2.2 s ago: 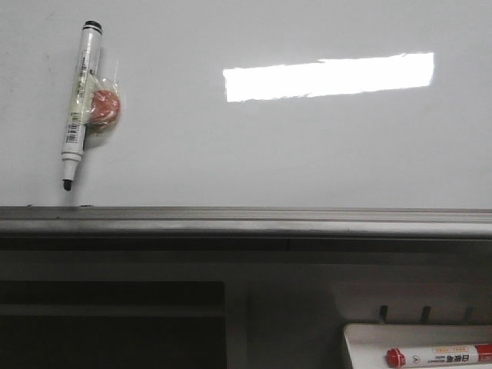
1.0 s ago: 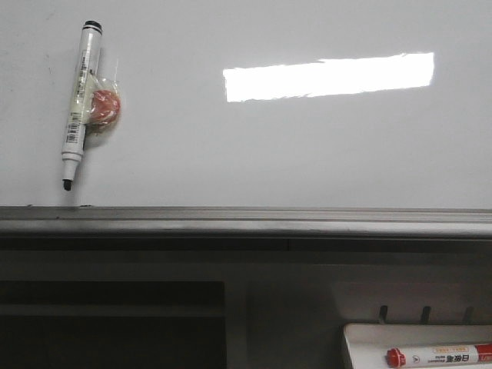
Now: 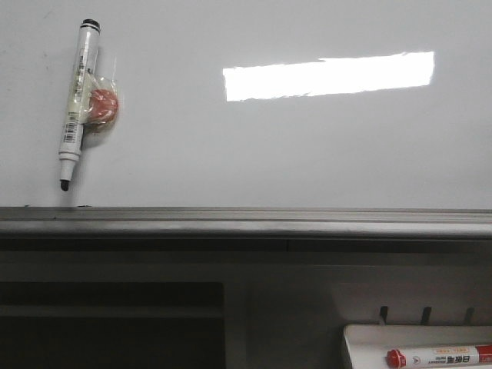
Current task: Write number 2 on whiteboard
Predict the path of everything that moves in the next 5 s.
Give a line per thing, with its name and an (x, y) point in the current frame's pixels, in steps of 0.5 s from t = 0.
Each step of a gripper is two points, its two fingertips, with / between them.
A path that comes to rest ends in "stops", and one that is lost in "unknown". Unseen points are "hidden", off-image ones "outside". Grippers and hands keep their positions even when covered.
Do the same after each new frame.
black-tipped white marker with taped red magnet: (83, 105) (83, 105) (83, 105) (89, 83) (107, 43) (126, 5) (106, 3) (87, 1) (172, 13) (227, 27) (344, 20)
black robot gripper: outside outside (90, 94)/(39, 115) (102, 103)/(62, 109) (114, 91)/(83, 83) (120, 58)/(88, 47) (118, 56)/(87, 45) outside outside (195, 44)/(198, 40) outside

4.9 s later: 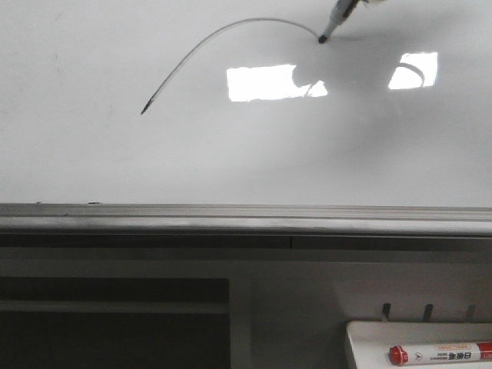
black-tipped white marker with taped red magnet: (353, 0) (296, 134) (389, 96) hidden hidden hidden hidden hidden hidden (17, 6) (70, 17)
black robot gripper: outside (283, 145)/(289, 138) (377, 105)/(384, 100) outside outside outside outside outside outside outside (77, 48)/(42, 52)

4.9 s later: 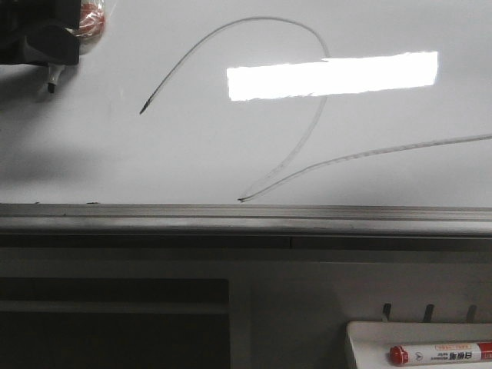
black robot gripper: (76, 52)/(48, 54) (82, 34)/(21, 45) outside outside outside outside outside outside outside outside outside

